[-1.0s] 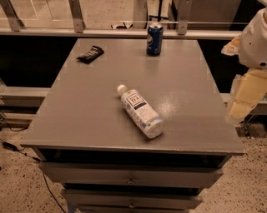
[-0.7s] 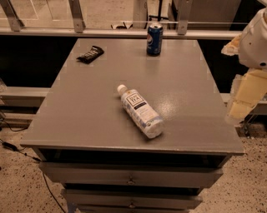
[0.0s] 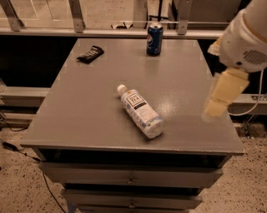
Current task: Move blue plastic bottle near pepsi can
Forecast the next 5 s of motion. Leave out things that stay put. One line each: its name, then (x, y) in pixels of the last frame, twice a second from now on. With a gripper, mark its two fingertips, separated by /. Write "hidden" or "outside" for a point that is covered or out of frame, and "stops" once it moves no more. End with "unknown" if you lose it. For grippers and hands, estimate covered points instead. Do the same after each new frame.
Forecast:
clear plastic tea bottle with blue and white label: (141, 112) (141, 112) (141, 112) (141, 112) (141, 112) (140, 111) (139, 109) (151, 101) (162, 92) (185, 82) (208, 66)
robot gripper with yellow fingers: (207, 118)/(210, 50) (173, 115)/(188, 51) (142, 116)/(164, 57) (131, 128)/(156, 71) (120, 140)/(149, 85) (125, 135)/(150, 96) (137, 121)/(149, 106) (150, 112)/(160, 96) (162, 103)/(172, 87) (183, 92)/(193, 77) (204, 74)/(214, 60)

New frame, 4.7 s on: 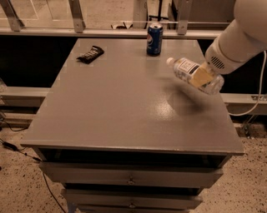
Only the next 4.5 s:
clear plastic tea bottle with blue and white label: (196, 76) (213, 62) (218, 48) (204, 45) (191, 45) (185, 46) (181, 47) (179, 50) stops
robot gripper with yellow fingers: (194, 85)/(204, 70) (209, 69)/(219, 55) (213, 54)/(223, 41) (199, 51)/(209, 39) (186, 50)/(196, 39) (180, 51)/(190, 40) (176, 51)/(186, 41) (173, 52)/(184, 42) (166, 53)/(185, 37) (165, 52)/(188, 32)

